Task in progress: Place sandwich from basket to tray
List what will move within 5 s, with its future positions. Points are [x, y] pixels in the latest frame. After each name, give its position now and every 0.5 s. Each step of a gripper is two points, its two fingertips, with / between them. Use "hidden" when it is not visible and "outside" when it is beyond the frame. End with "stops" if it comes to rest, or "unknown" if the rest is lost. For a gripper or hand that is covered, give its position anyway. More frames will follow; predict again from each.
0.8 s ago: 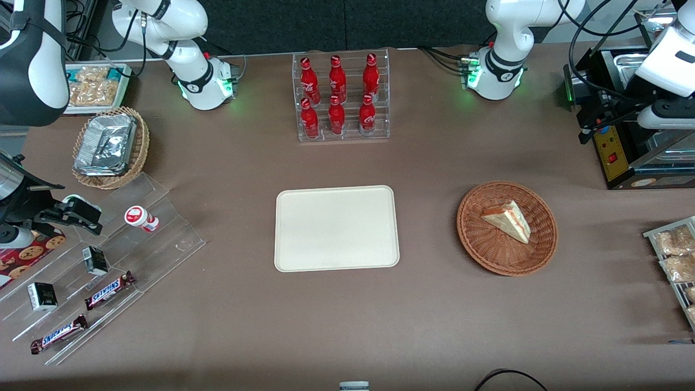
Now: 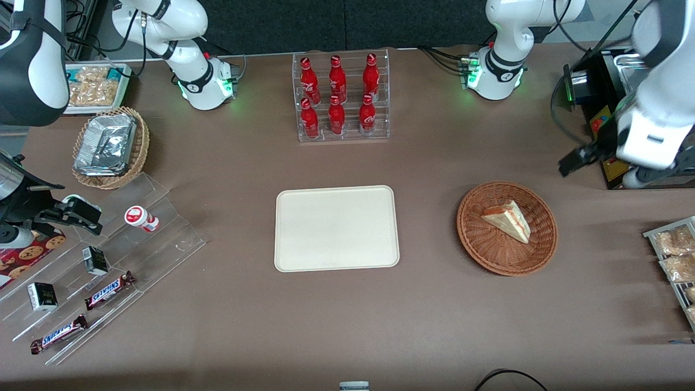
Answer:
triangular sandwich: [508, 220] [508, 220] [508, 220] [508, 220] [508, 220] [504, 221] [458, 222] [401, 224] [358, 227] [349, 227] [339, 226]
gripper: [564, 173]/[600, 158] [535, 213]/[554, 188] [516, 220]/[531, 195] [506, 224]/[520, 200] [503, 223]/[512, 206] [502, 215]/[506, 210] [460, 213]/[465, 209] [392, 206]/[398, 203] [354, 213]/[361, 212] [337, 214]/[344, 215] [335, 218]/[342, 218]

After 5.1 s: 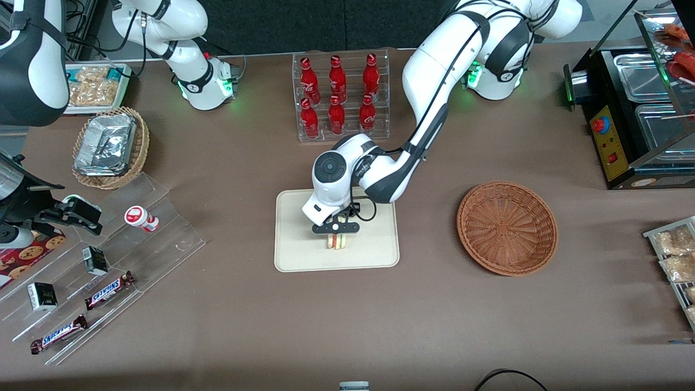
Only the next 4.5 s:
gripper: [336, 218]/[342, 218] [326, 219]/[348, 217] [331, 228]/[362, 222] [389, 216]/[423, 212] [468, 196]/[502, 195] [519, 156]/[556, 153] [547, 142]/[587, 142] [559, 144]/[602, 144] [562, 148]/[606, 148] [567, 150]/[611, 149]

